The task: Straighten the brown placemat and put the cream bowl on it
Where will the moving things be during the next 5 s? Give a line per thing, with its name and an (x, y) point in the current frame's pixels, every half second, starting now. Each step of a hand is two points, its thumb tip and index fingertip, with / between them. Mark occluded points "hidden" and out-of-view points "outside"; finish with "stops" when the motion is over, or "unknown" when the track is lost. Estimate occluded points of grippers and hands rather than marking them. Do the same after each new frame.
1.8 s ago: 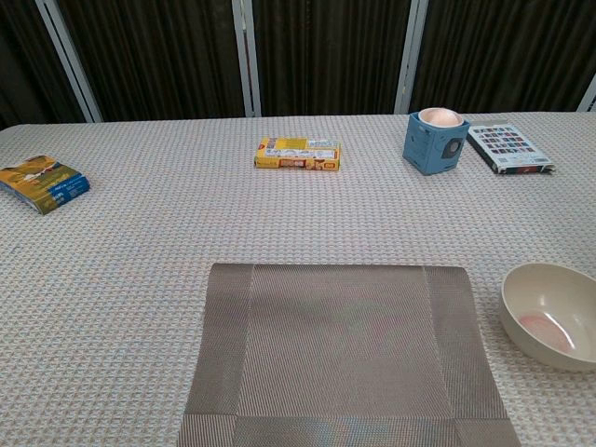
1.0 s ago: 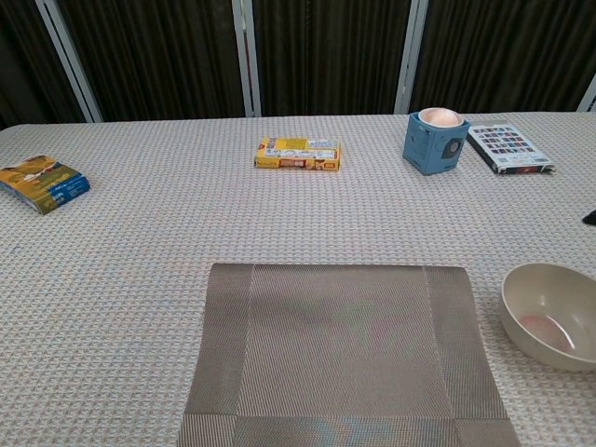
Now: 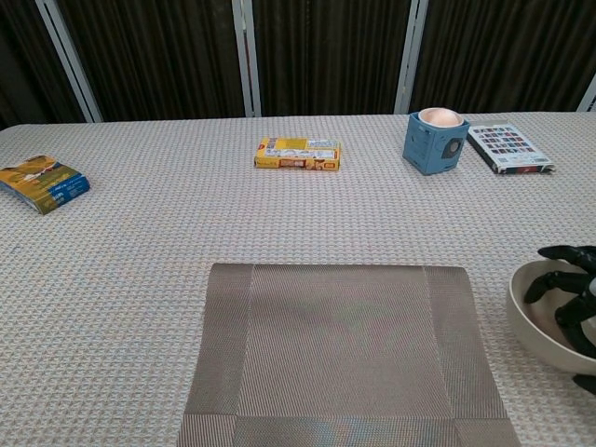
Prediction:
cream bowl: (568, 318) (576, 225) (590, 176) (594, 185) (594, 194) stops
left robot hand: outside outside outside outside outside outside (38, 385)/(98, 321) (110, 445)/(173, 412) (149, 445)/(206, 427) (178, 445)/(231, 438) (188, 445)/(236, 444)
right robot hand: (575, 379)/(590, 354) (577, 280)/(592, 253) (590, 220)/(594, 196) (594, 212)/(594, 176) (594, 182)/(585, 111) outside outside outside outside outside outside

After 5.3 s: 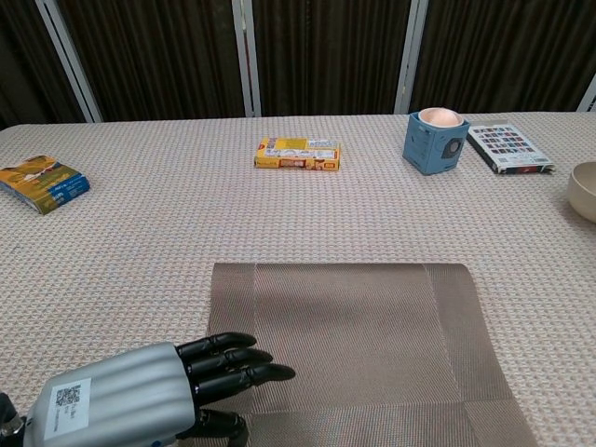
brown placemat: (349, 352) (350, 351) (349, 349) (347, 347) (330, 295) (287, 282) stops
left robot hand: (191, 445)/(233, 445) (200, 445)/(224, 445) (228, 367)/(240, 365) (262, 246)/(270, 243) (204, 157)/(210, 151) (110, 154)/(116, 116) (35, 154)/(34, 53) outside outside outside outside
right robot hand: outside outside outside outside outside outside (594, 275)/(555, 153) (558, 335)/(481, 216) (509, 358)/(422, 254) (479, 356)/(397, 264) (464, 348)/(385, 260)

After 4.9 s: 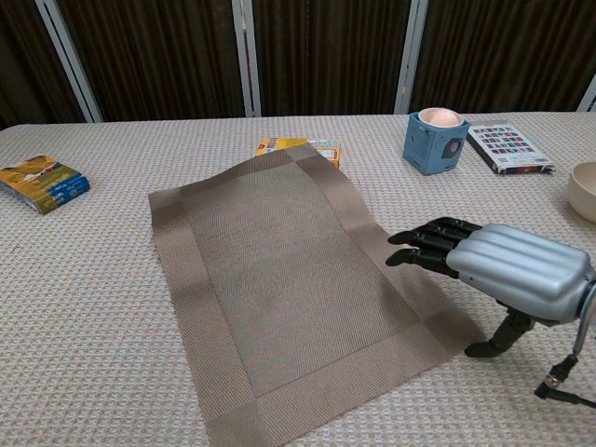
brown placemat: (291, 287) (282, 283) (272, 278) (270, 277) (292, 287) (399, 301) (418, 279) (407, 275) (402, 280) stops
left robot hand: outside outside outside outside outside outside outside outside outside (126, 277)/(170, 233) (158, 288)/(198, 246)
right robot hand: (468, 351)/(387, 263) (443, 331)/(372, 245) (438, 325)/(378, 270) (429, 310)/(425, 306) (467, 309)/(460, 305) (574, 253)/(567, 247) (541, 178)/(531, 177) (517, 151)/(484, 112) (546, 140)/(475, 45) outside outside

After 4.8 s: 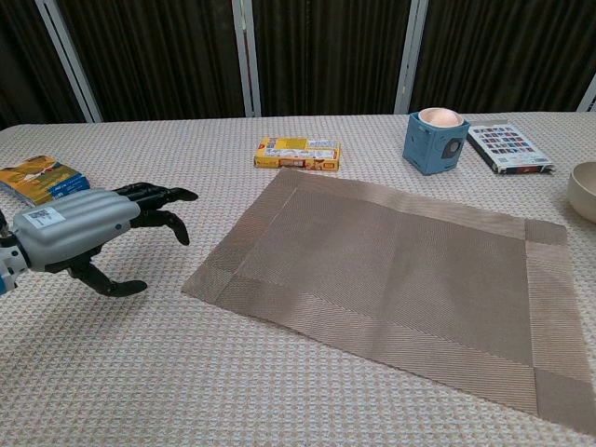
brown placemat: (402, 280) (402, 280) (403, 280) (404, 281) (403, 283) (401, 287) (377, 299) (341, 322) (321, 335) (314, 338) (314, 338)
left robot hand: (144, 285)/(186, 243) (178, 293)/(216, 251) (185, 292)/(220, 257) (198, 289)/(230, 266) (206, 296)/(225, 283) (209, 301)/(221, 294) (181, 316)/(192, 309) (130, 370)/(144, 364) (98, 392)/(113, 386) (61, 431)/(146, 355) (17, 286)/(55, 191)

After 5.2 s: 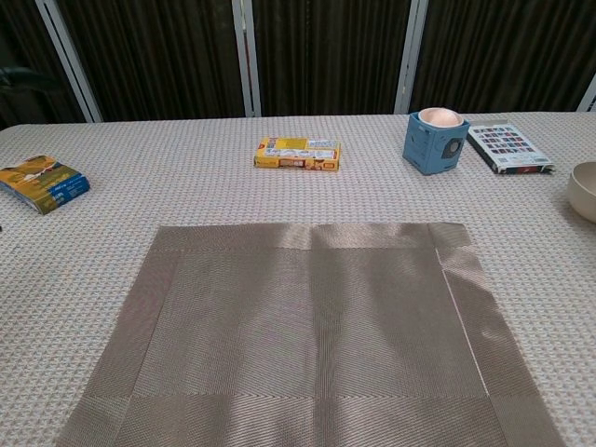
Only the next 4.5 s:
cream bowl: (594, 194) (594, 194) (594, 194) (594, 187) (578, 166) (481, 141) (341, 199) (311, 254) (308, 273) (306, 277)
right robot hand: outside outside (594, 219)/(594, 166) outside (583, 200)/(584, 179) (505, 181)/(508, 161) (381, 232)/(377, 221) (356, 280)/(354, 272) (391, 280)/(324, 231) outside

